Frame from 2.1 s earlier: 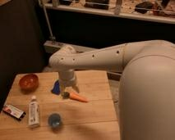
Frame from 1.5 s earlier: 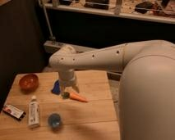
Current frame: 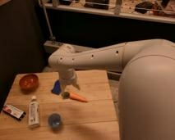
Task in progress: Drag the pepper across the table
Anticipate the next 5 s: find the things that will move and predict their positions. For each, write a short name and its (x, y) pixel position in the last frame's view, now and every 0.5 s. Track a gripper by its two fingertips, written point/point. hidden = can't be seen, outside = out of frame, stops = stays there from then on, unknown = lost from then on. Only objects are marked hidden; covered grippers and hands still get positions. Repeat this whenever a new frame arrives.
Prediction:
robot's right gripper: (62, 90)/(79, 87) (72, 87)/(85, 77) (71, 83)/(82, 74) (76, 84)/(86, 75) (77, 93)/(85, 81) (73, 96)/(80, 83) (70, 97)/(77, 84) (71, 98)/(78, 86) (72, 99)/(78, 88) (74, 99)/(80, 88) (77, 99)/(84, 88)

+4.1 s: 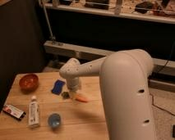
robot's right gripper: (71, 100)/(78, 88) (75, 99)/(81, 87) (78, 99)/(85, 88) (78, 101)/(85, 90) (76, 103)/(83, 92) (75, 103)/(82, 92) (76, 102)/(81, 93) (76, 102)/(82, 93) (76, 102)/(82, 93) (78, 100)/(80, 96) (78, 100)/(80, 95)

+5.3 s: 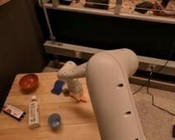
orange toy carrot-shaped pepper: (75, 96) (75, 94) (74, 93) (73, 91) (72, 89) (72, 88) (71, 86) (70, 84) (70, 82) (69, 80) hidden
blue sponge: (58, 87) (58, 87) (58, 87) (58, 87) (58, 87) (58, 87) (57, 87) (57, 87) (57, 86) (56, 85) (55, 85)
robot's right gripper: (77, 98)/(80, 94) (78, 96)/(80, 92) (76, 95)/(79, 91) (76, 93)/(79, 89) (75, 92)/(78, 88) (75, 91)/(78, 87) (74, 90)/(77, 86) (73, 89)/(76, 85) (72, 87)/(75, 83) (73, 84)/(73, 83) (70, 81)/(71, 81)

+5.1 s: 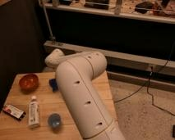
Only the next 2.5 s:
robot's right gripper: (70, 81)/(70, 80) (68, 78)/(69, 77) (67, 77)/(67, 76) (66, 76)/(66, 75) (65, 73)/(65, 73) (62, 74)/(65, 71)

